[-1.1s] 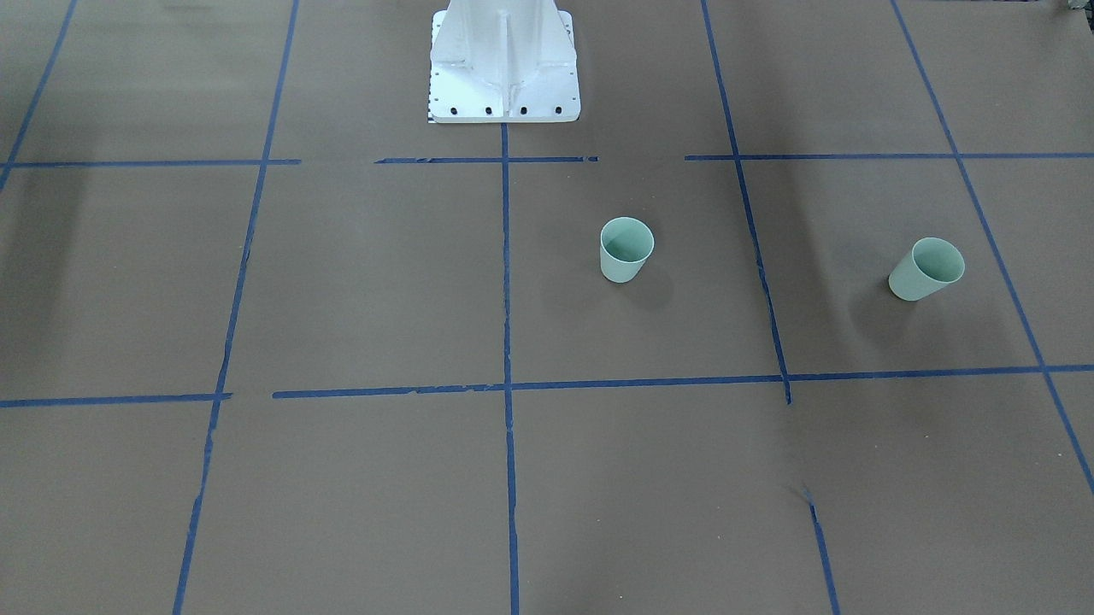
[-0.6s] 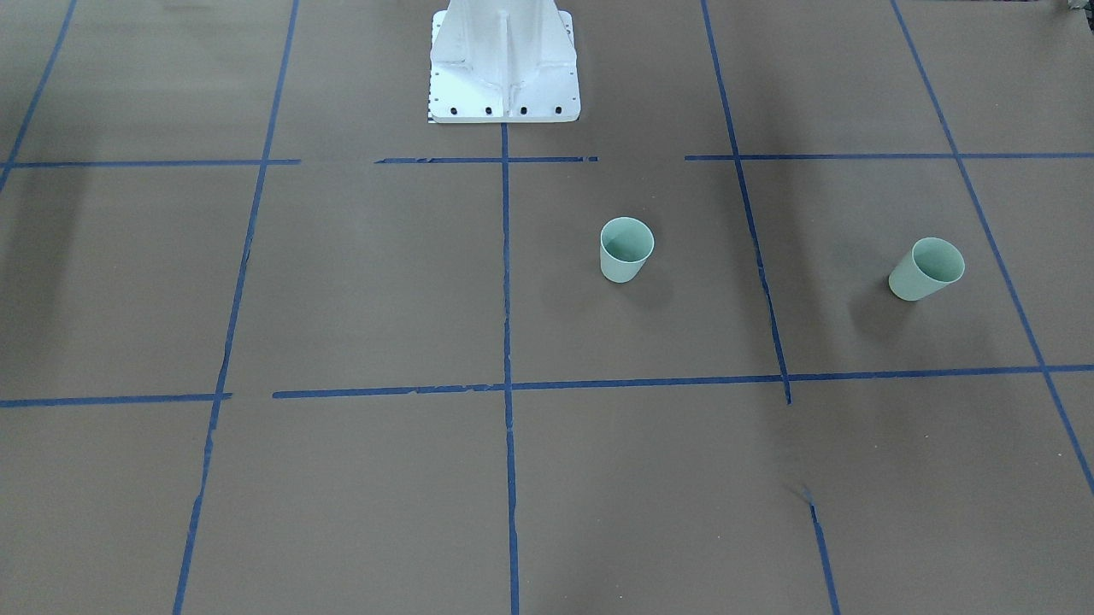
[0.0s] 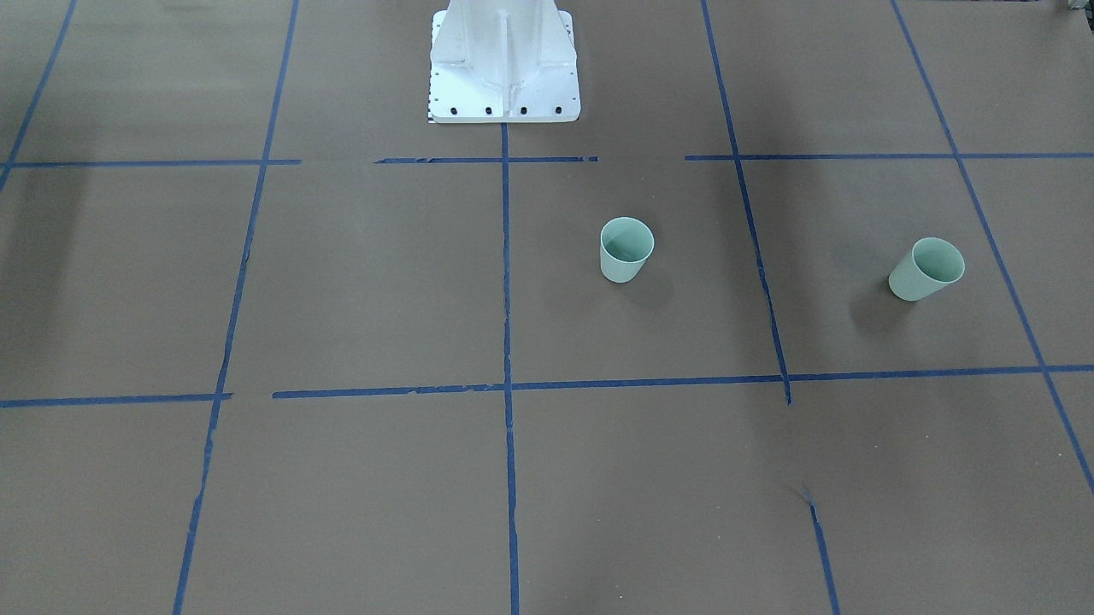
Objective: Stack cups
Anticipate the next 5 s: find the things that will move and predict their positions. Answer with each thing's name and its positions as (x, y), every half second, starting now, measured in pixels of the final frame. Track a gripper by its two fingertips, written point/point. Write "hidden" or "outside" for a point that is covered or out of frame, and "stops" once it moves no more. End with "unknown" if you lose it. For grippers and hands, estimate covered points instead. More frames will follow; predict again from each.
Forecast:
mint green cup: (925, 270) (925, 270) (925, 270) (925, 270) (924, 269) (902, 266) (831, 257) (760, 248) (674, 231) (641, 226) (636, 233)
robot's left gripper: outside (1088, 232)/(1026, 221) (1024, 247)/(968, 241) (1003, 259)/(950, 257) (971, 261)/(935, 260) (949, 262)/(948, 262) (928, 254)/(927, 254) (805, 241)/(804, 241) (681, 215)/(680, 215) (664, 211)/(662, 211) (670, 214)/(657, 218)

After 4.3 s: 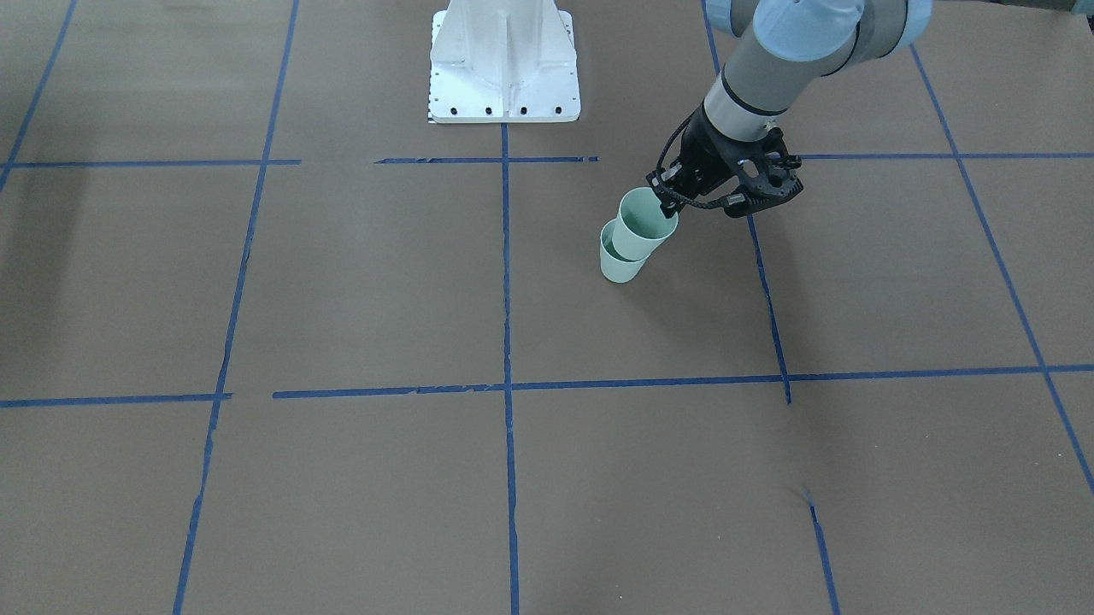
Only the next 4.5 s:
mint green cup: (643, 224) (638, 230) (633, 236) stops
robot's left gripper: (668, 212)/(666, 213) (663, 212)/(661, 213) (685, 210)/(647, 220) (787, 230)/(728, 232) (1025, 235)/(956, 225) outside outside stops

